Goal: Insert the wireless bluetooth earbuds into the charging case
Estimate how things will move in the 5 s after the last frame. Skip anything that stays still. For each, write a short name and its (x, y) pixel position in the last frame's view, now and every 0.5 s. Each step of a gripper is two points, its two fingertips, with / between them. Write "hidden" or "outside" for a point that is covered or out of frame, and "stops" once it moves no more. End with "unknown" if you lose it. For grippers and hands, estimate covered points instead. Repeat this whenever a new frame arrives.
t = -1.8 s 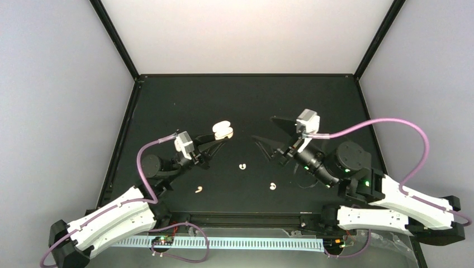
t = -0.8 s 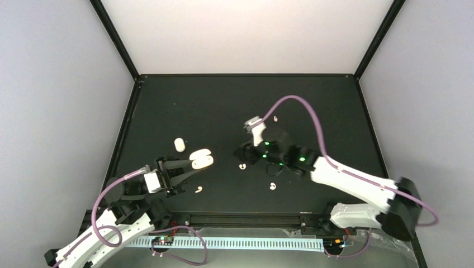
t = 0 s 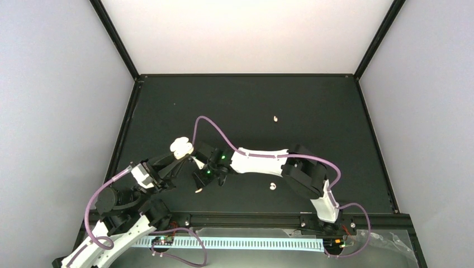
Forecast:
white open charging case: (181, 147) (182, 147) (183, 147) (183, 147) (184, 147) (186, 149) (191, 151) stops
white stemmed earbud: (199, 190) (199, 190) (199, 190) hidden hidden hidden (261, 157) stops
left gripper: (187, 147)/(191, 154) (188, 147)/(192, 154) (188, 147)/(192, 154) (188, 147)/(192, 154) (189, 147)/(192, 154) (191, 148)/(195, 156) (196, 150)/(199, 158) stops
right gripper: (199, 181)/(197, 189) (201, 185)/(199, 191) (202, 187)/(196, 190) (203, 189)/(200, 192) (227, 183)/(224, 185) (252, 166)/(248, 169) (259, 159)/(252, 162) (261, 156)/(252, 159) stops

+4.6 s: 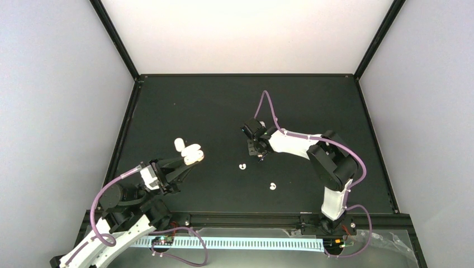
white open charging case: (193, 154) (192, 155) (192, 155) (192, 155) (204, 152) (223, 147) (234, 142) (240, 139) (242, 135) stops
white stemmed earbud: (261, 157) (261, 157) (261, 157) (263, 157) (272, 147) (286, 127) (283, 124) (268, 134) (254, 134) (250, 131) (248, 130)
left gripper: (198, 153)/(201, 161) (197, 154)/(200, 162) (197, 154)/(200, 162) (197, 154)/(200, 162) (209, 151)/(212, 159) (229, 146)/(231, 155) (241, 142)/(242, 150) (246, 139)/(248, 147) stops
right gripper: (262, 154)/(251, 155) (262, 155)/(253, 156) (262, 155)/(254, 157) (264, 156)/(257, 158) (273, 146)/(267, 148) (287, 126)/(283, 130) (284, 123)/(281, 128) (269, 131)/(267, 138) (254, 132)/(252, 139) (251, 129)/(248, 136) (249, 127)/(246, 134)

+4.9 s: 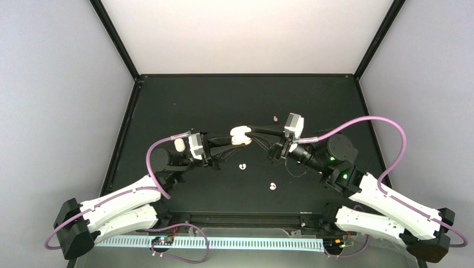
white stemmed earbud: (248, 130) (247, 130) (247, 131) (247, 130) (248, 130) (250, 130) (252, 130) (252, 130) (252, 129) (252, 127) (259, 168)

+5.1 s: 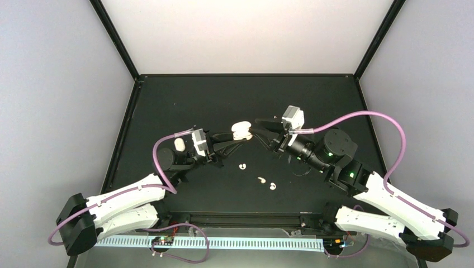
white open charging case: (241, 131) (234, 132) (216, 139) (203, 143) (204, 145) (205, 146) stops
left gripper: (247, 132)/(249, 140) (239, 132)/(241, 140) (221, 138)/(224, 146) (209, 143)/(212, 151) (210, 145)/(213, 152) (211, 146)/(214, 153) stops
right gripper: (256, 120)/(250, 130) (281, 116)/(267, 127) (278, 122)/(269, 131) (275, 120)/(271, 131) (270, 156)/(267, 166) (267, 178)/(264, 187) (269, 179)/(267, 188) (267, 178)/(264, 186) (264, 178)/(261, 186) (262, 178)/(260, 186) (264, 172)/(263, 179)

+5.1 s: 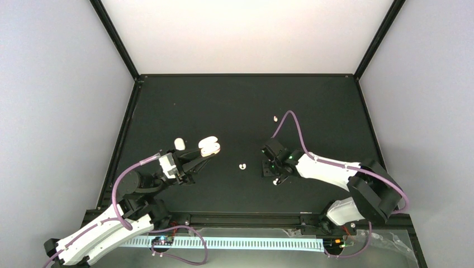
white stemmed earbud: hidden (263, 176) (263, 176) (262, 170) (260, 154) (260, 154) hidden hidden (255, 150) stops
right gripper: (264, 170)/(264, 177) (263, 170)/(263, 176) (263, 171)/(263, 176) (265, 168)/(264, 175) (268, 162)/(267, 170) (262, 151)/(261, 159) (260, 150)/(260, 158) (257, 149)/(257, 156) (254, 145)/(254, 151) (255, 144)/(251, 148) (257, 147)/(250, 147)

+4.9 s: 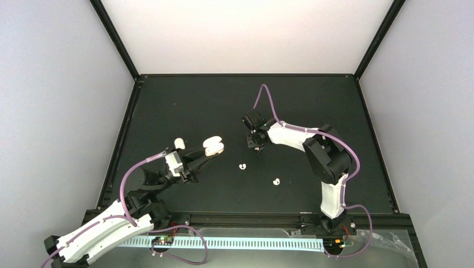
white open charging case: (213, 146) (212, 146) (210, 146) (210, 147) (210, 147) (210, 147) (210, 147) (211, 143) (221, 134) (237, 131) (237, 131)
white stemmed earbud: (257, 150) (257, 150) (257, 151) (257, 151) (257, 151) (257, 150) (257, 150) hidden (275, 110) (261, 120) (246, 125)
left gripper: (218, 145)/(221, 153) (217, 145)/(220, 154) (216, 146)/(218, 154) (215, 146)/(218, 154) (215, 146)/(218, 154) (215, 146)/(218, 154) (215, 146)/(218, 154) (216, 143)/(219, 151) (227, 133)/(230, 140) (242, 131)/(245, 138) (242, 131)/(245, 138)
right gripper: (257, 147)/(250, 147) (257, 147)/(250, 148) (257, 148)/(250, 148) (257, 148)/(251, 149) (257, 147)/(251, 148) (257, 147)/(251, 147) (257, 145)/(254, 147) (263, 131)/(262, 135) (276, 108)/(273, 114) (262, 117)/(258, 124) (247, 122)/(244, 130)

